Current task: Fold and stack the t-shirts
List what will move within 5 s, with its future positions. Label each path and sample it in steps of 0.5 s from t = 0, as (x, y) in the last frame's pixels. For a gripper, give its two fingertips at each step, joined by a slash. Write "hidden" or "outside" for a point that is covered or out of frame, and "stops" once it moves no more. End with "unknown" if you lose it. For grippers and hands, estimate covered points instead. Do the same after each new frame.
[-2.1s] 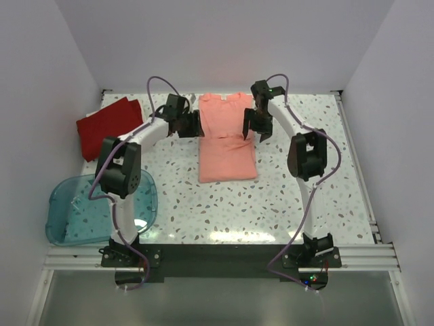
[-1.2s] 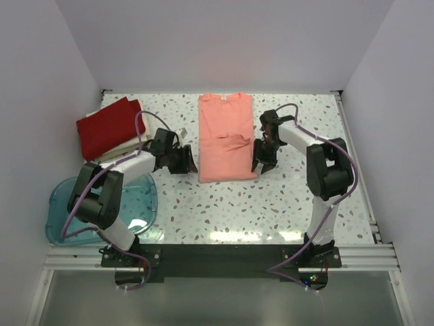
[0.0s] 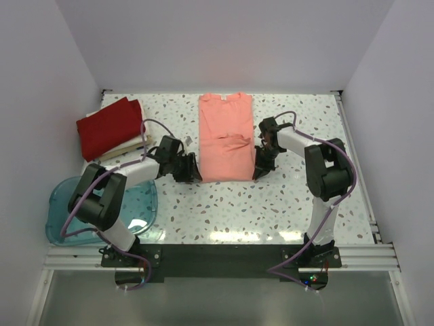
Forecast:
salmon pink t-shirt: (227, 138) (227, 138) (226, 139) (226, 143) (228, 149) (229, 154) (229, 154) (229, 151) (229, 147) stops
robot's left gripper: (194, 180)/(202, 179) (202, 181)/(204, 180) (201, 182)/(201, 182) (199, 182)/(199, 182) (194, 180)/(194, 180) (194, 169)/(194, 169) (197, 154)/(197, 154) (201, 133)/(201, 133) (202, 127)/(202, 127) (192, 116)/(203, 112) (193, 136)/(204, 133)
robot's right gripper: (254, 178)/(255, 178) (254, 178)/(254, 178) (256, 180)/(256, 180) (258, 179)/(258, 179) (261, 184)/(261, 184) (264, 175)/(264, 175) (260, 151)/(260, 151) (259, 130)/(259, 130) (259, 125)/(259, 125) (246, 113)/(263, 119) (244, 115)/(261, 119)

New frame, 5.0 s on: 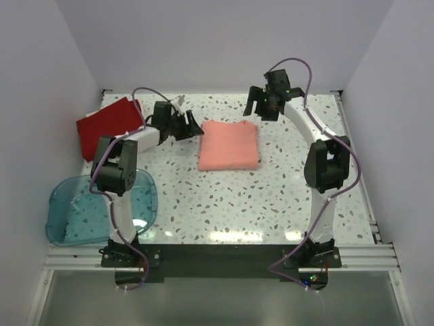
salmon pink t-shirt: (229, 145) (229, 145) (229, 145) (229, 145) (228, 145) (213, 144) (198, 143) (181, 138) (166, 130) (149, 117) (134, 105)
robot's left gripper: (193, 136)/(204, 133) (195, 145)/(204, 142) (195, 144)/(205, 141) (195, 146)/(205, 142) (211, 144)/(222, 141) (210, 142)/(210, 142) (179, 137)/(179, 137) (166, 123)/(166, 124) (153, 112)/(154, 112) (141, 94)/(141, 94) (122, 78)/(122, 78)
robot's right gripper: (244, 115)/(261, 119) (228, 145)/(244, 148) (230, 150)/(245, 153) (230, 150)/(245, 153) (230, 150)/(245, 153) (229, 150)/(245, 153) (233, 155)/(249, 158) (234, 159)/(251, 162) stops

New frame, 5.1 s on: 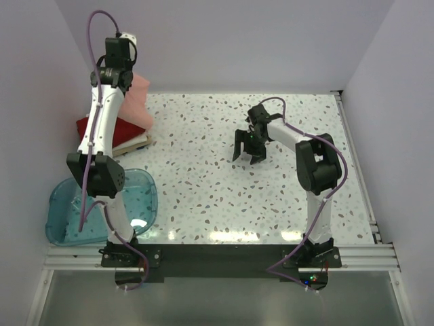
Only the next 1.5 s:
salmon pink t-shirt: (131, 103) (120, 111) (112, 121) (112, 121)
robot's left gripper: (116, 79)/(116, 79) (95, 95)/(100, 96) (81, 106)/(105, 103) (137, 122)/(161, 119)
robot's right gripper: (234, 160)/(250, 163) (234, 162)/(251, 165) (236, 162)/(253, 165) (245, 153)/(263, 155)

